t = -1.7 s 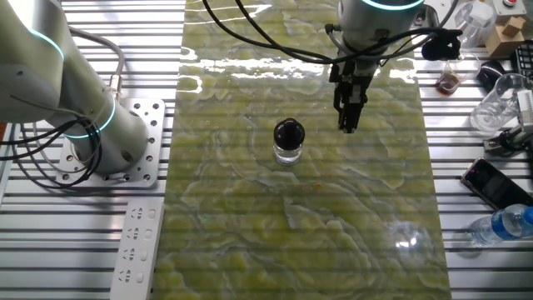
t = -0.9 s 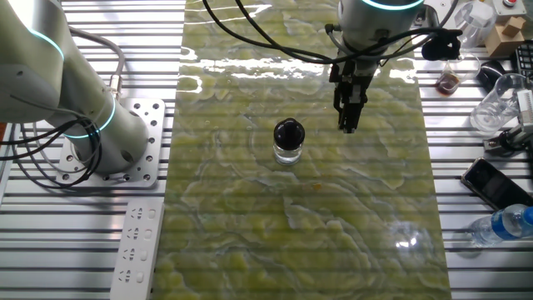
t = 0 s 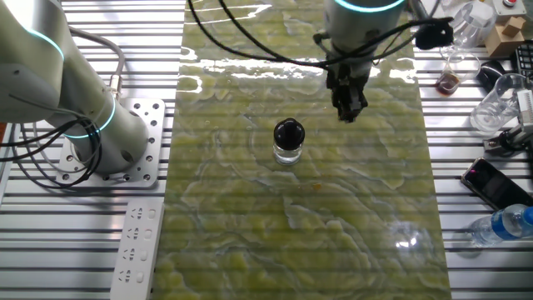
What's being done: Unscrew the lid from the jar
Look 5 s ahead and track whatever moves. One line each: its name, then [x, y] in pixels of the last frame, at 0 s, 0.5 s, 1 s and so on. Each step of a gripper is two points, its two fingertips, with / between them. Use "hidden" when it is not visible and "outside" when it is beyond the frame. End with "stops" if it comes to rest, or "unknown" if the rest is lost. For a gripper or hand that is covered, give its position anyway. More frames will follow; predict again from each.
gripper: [337, 99]/[344, 117] [341, 108]/[341, 108] [341, 108]/[341, 108] [339, 109]/[339, 109] [338, 106]/[338, 106] [339, 107]/[339, 107] [334, 104]/[338, 114] [322, 95]/[333, 121] [315, 86]/[333, 129] [310, 94]/[328, 137] [304, 99]/[321, 141]

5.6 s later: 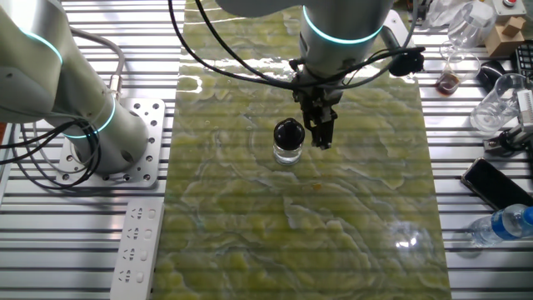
gripper: [299, 102]/[315, 144] [295, 107]/[313, 148] [291, 107]/[308, 148] [290, 109]/[307, 149] [289, 111]/[304, 152] [286, 117]/[299, 152] [286, 114]/[301, 155] [286, 115]/[302, 155] [286, 116]/[300, 154] [287, 120]/[300, 152] [289, 123]/[299, 149]

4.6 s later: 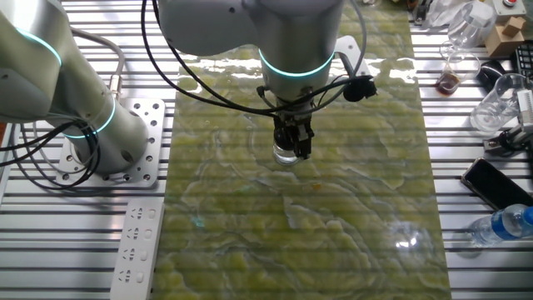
gripper: [287, 120]/[299, 152] [289, 123]/[299, 150] [289, 124]/[300, 149] [287, 125]/[302, 148] [285, 126]/[304, 146] [283, 128]/[306, 144] [283, 129]/[308, 142] [282, 126]/[308, 140] stops

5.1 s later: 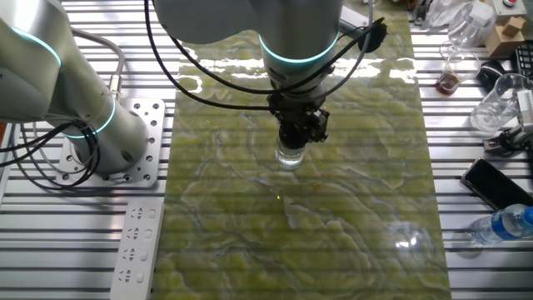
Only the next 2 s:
gripper: [286, 123]/[310, 138] [287, 123]/[309, 140] [287, 122]/[309, 140] [285, 118]/[312, 142] [288, 112]/[310, 139]

